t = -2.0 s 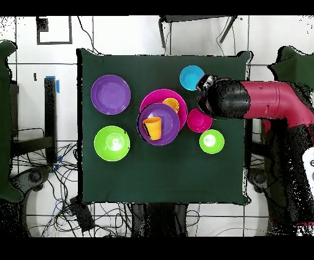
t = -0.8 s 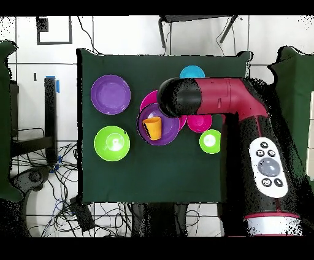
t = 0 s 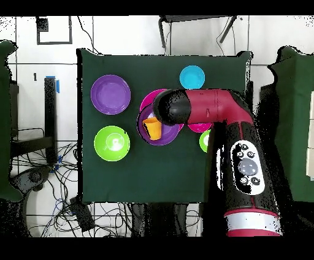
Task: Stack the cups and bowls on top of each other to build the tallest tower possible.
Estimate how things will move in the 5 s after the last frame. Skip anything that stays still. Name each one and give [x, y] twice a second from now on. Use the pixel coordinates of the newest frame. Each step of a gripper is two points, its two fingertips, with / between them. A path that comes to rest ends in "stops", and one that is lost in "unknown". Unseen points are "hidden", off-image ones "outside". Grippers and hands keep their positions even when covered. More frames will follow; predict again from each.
purple bowl: [158, 124] [158, 124] [158, 124] [158, 124] [158, 124] [158, 124] [158, 127] [161, 127] [163, 124] [164, 123] [164, 121]
orange cup: [153, 128] [153, 128] [153, 128] [153, 128] [153, 128] hidden hidden hidden hidden hidden [165, 126]
gripper: [180, 99]/[189, 105] [184, 111]/[192, 117] [188, 120]/[196, 126] [179, 119]/[188, 124] [169, 118]/[178, 122] [158, 116]/[167, 119] [159, 124]/[169, 125] [168, 124]/[177, 125] [170, 120]/[179, 121] [169, 114]/[178, 116] [165, 107]/[174, 110]

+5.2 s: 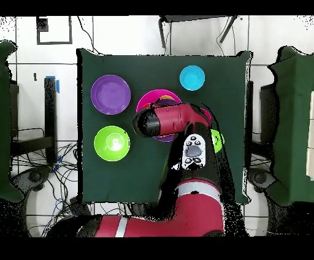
purple bowl: [164, 120] [164, 117] [164, 115] [164, 114] [164, 113] [163, 112] [163, 112] [165, 114] [167, 117] stops
orange cup: [166, 104] [165, 102] [164, 100] stops
gripper: [164, 107]/[173, 110] [162, 105]/[171, 109] [161, 104]/[169, 108] [160, 103]/[168, 107] [159, 103]/[168, 107] [157, 102]/[165, 106] [154, 102]/[163, 106] [156, 104]/[164, 108] [157, 109]/[166, 113] [158, 112]/[167, 116] [161, 110]/[170, 114]

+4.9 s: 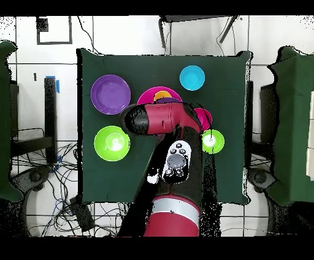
purple bowl: [167, 118] [167, 118] [167, 118] [167, 118] [167, 118] [167, 118] [167, 118] [167, 118] [167, 118] [168, 119] [173, 114]
orange cup: hidden hidden hidden [172, 125] hidden hidden hidden hidden [172, 125] [174, 126] [179, 119]
gripper: [161, 110]/[170, 115] [162, 110]/[171, 115] [158, 107]/[167, 111] [150, 96]/[159, 101] [148, 90]/[157, 96] [148, 90]/[157, 96] [146, 87]/[155, 92] [151, 93]/[160, 97] [155, 104]/[163, 108] [155, 105]/[163, 108] [160, 104]/[160, 104]

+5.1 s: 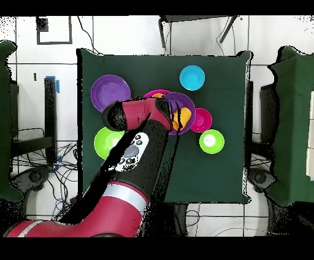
purple bowl: [174, 113] [174, 114] [180, 122] [184, 116] [184, 110] [180, 109] [174, 108] [171, 104] [167, 101] [164, 103] [165, 106]
orange cup: [180, 119] [181, 120] [185, 130] [188, 123] [189, 117] [185, 116] [180, 115] [176, 111] [172, 108] [169, 110] [169, 114]
gripper: [160, 102]/[160, 102] [160, 103]/[160, 103] [167, 108]/[167, 108] [170, 98]/[170, 98] [171, 92]/[171, 92] [167, 92]/[167, 92] [162, 93]/[162, 93] [159, 88]/[159, 88] [154, 87]/[154, 87] [150, 90]/[150, 90] [151, 93]/[151, 93]

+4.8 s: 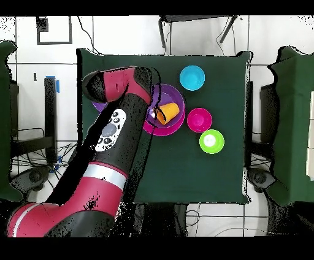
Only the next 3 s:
orange cup: [167, 113] [170, 115] [172, 116] [172, 117] [170, 117] stops
gripper: [150, 92]/[150, 92] [153, 93]/[153, 93] [155, 95]/[155, 95] [155, 95]/[155, 95] [154, 95]/[154, 95] [149, 93]/[156, 98] [148, 92]/[155, 97]

